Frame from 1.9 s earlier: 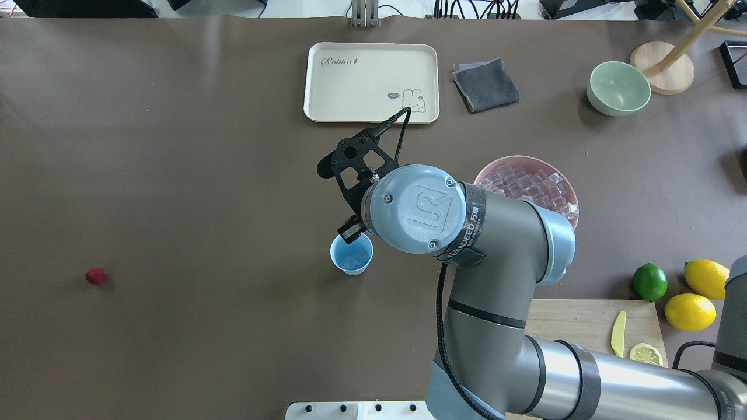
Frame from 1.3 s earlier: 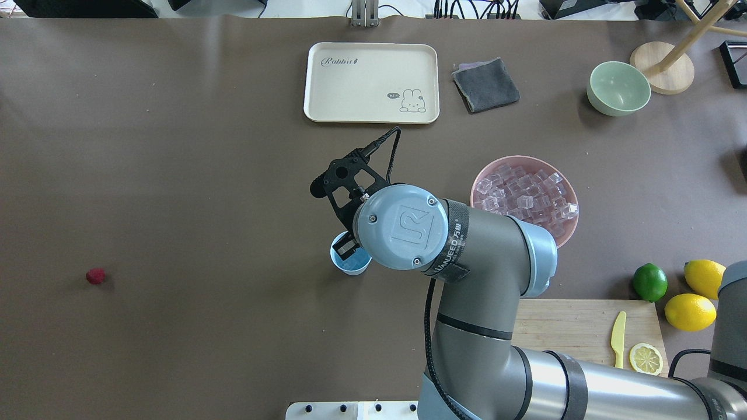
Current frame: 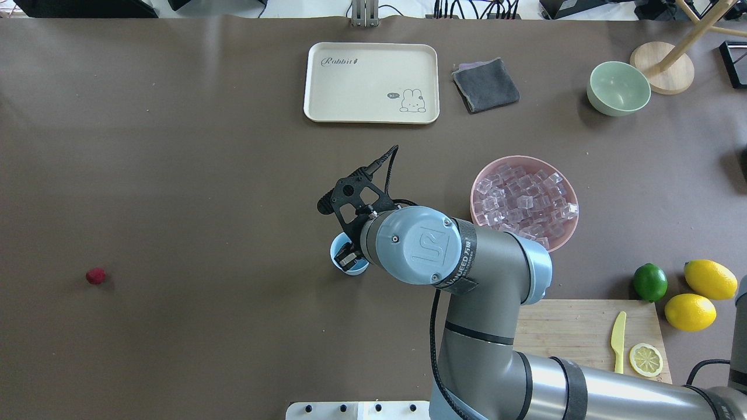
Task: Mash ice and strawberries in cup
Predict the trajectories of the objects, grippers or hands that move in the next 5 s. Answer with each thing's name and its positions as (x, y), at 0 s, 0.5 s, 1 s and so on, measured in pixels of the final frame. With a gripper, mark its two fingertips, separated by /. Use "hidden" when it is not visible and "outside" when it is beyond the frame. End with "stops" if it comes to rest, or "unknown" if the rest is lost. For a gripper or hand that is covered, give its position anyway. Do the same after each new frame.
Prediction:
robot's left gripper: outside outside outside outside outside outside outside outside/(3, 10) (20, 51)/(63, 54) (86, 124)/(127, 131) (118, 188)/(156, 199)
robot's right gripper: (356, 239)/(365, 231) (353, 244)/(362, 236) (353, 247)/(362, 239) (352, 250)/(361, 242) (342, 258)/(370, 233) (355, 207)/(395, 177) (437, 119)/(480, 97) (503, 83)/(549, 68) (573, 60)/(620, 51) (605, 54)/(653, 47) (614, 48)/(663, 41)

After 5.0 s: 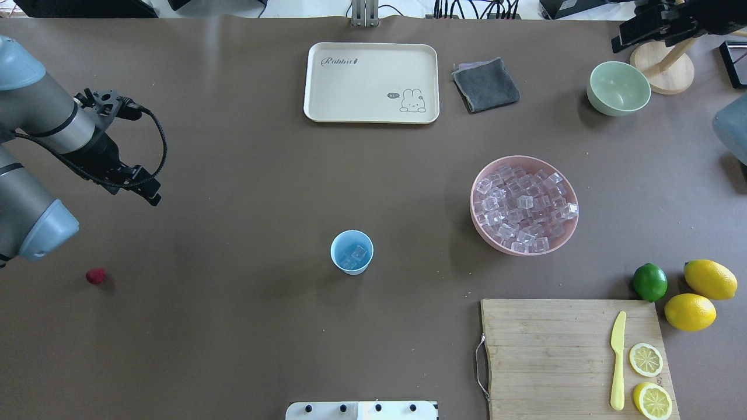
robot's left gripper: (118, 190)/(155, 200) (111, 214)/(147, 225) (108, 233)/(143, 246) (86, 241)/(118, 258) (83, 246)/(112, 265) (83, 257)/(111, 276) (79, 265)/(104, 285) (84, 271)/(103, 287) (90, 270)/(109, 286) (87, 272)/(105, 288) (93, 276)/(103, 285)
robot's right gripper: (615, 48)/(664, 41) (625, 55)/(675, 49) (628, 54)/(679, 47) (626, 57)/(677, 50) (624, 60)/(675, 53) (626, 64)/(678, 56) (629, 68)/(680, 60) (625, 71)/(677, 62) stops

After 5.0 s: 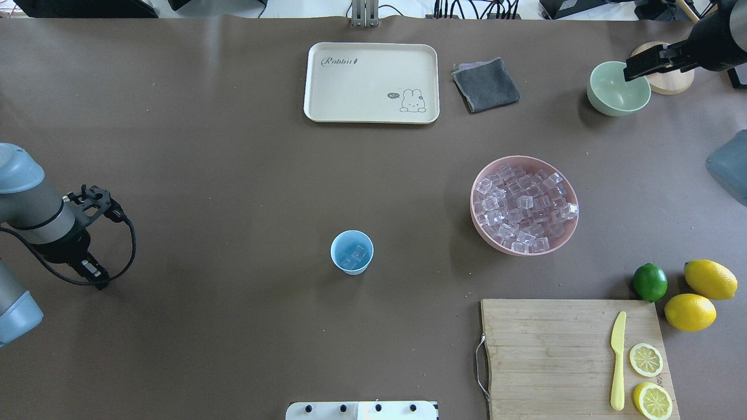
red strawberry: hidden hidden (142, 228) (185, 179) (226, 153) (259, 154) (293, 184) (320, 213) (338, 231) (351, 242) (355, 247)
robot's left gripper: (93, 276)/(103, 285) (96, 271)/(105, 280) (131, 226)/(140, 235) (178, 182)/(187, 191) (219, 152)/(229, 161) (251, 153)/(260, 163) (294, 189)/(302, 199) (319, 215)/(327, 227) (339, 234)/(345, 245) (350, 241)/(356, 253) (354, 248)/(360, 260)

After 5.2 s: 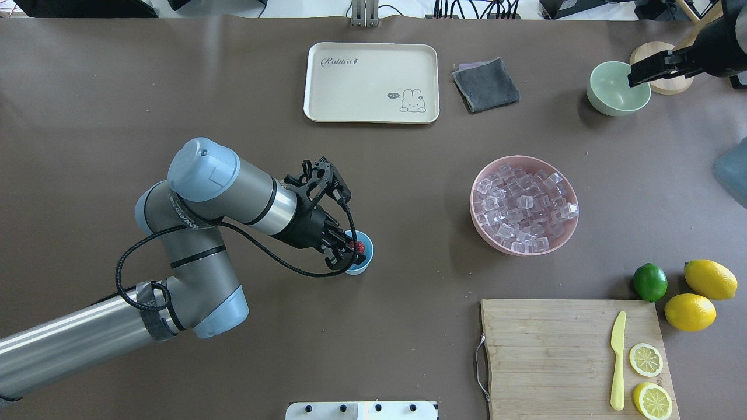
red strawberry: (356, 249) hidden (344, 259) stops
robot's left gripper: (355, 247)/(361, 260) (351, 237)/(362, 259) (329, 195)/(342, 218) (230, 114)/(248, 133) (69, 75)/(95, 88) outside outside outside outside outside outside
robot's right gripper: (632, 81)/(683, 72) (635, 84)/(687, 76) (634, 86)/(685, 78) (622, 90)/(671, 82) (619, 91)/(668, 82) (634, 92)/(682, 79) (665, 89)/(713, 74) (672, 85)/(722, 68) (673, 81)/(723, 64) (677, 74)/(728, 56) (678, 73)/(729, 55)

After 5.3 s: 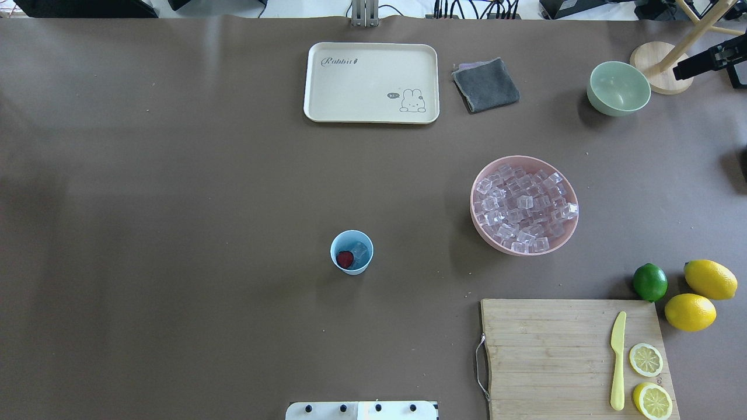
steel muddler with black tip: hidden hidden hidden hidden hidden hidden hidden hidden (47, 44) (145, 40) (214, 51)
robot's left gripper: outside outside outside outside outside outside outside outside (49, 2)/(61, 5) outside/(163, 2) (218, 12)/(227, 18)
robot's right gripper: (678, 74)/(729, 55) (677, 73)/(728, 55) (673, 74)/(724, 55) (671, 73)/(723, 54) (672, 72)/(723, 53) (672, 72)/(724, 53) (671, 75)/(722, 56) (663, 77)/(713, 57) (660, 81)/(709, 61) stops

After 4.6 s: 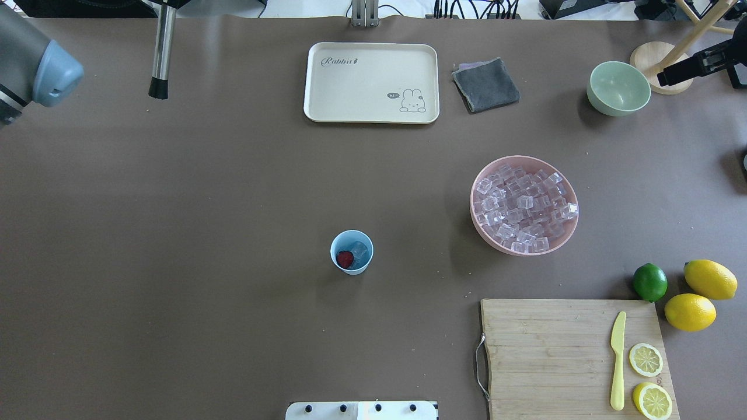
steel muddler with black tip: (163, 40) (224, 56) (275, 91) (307, 126) (336, 169) (329, 175) (330, 176) (333, 181) (339, 198) (344, 211) (346, 221)
robot's left gripper: outside/(176, 3) (230, 18)/(239, 23) (278, 50)/(285, 55) (312, 84)/(316, 91) (334, 131)/(337, 139) (324, 132)/(327, 142) (323, 126)/(326, 138) (328, 149)/(331, 163) (338, 171)/(341, 185) (342, 183)/(345, 197) (344, 193)/(347, 207)

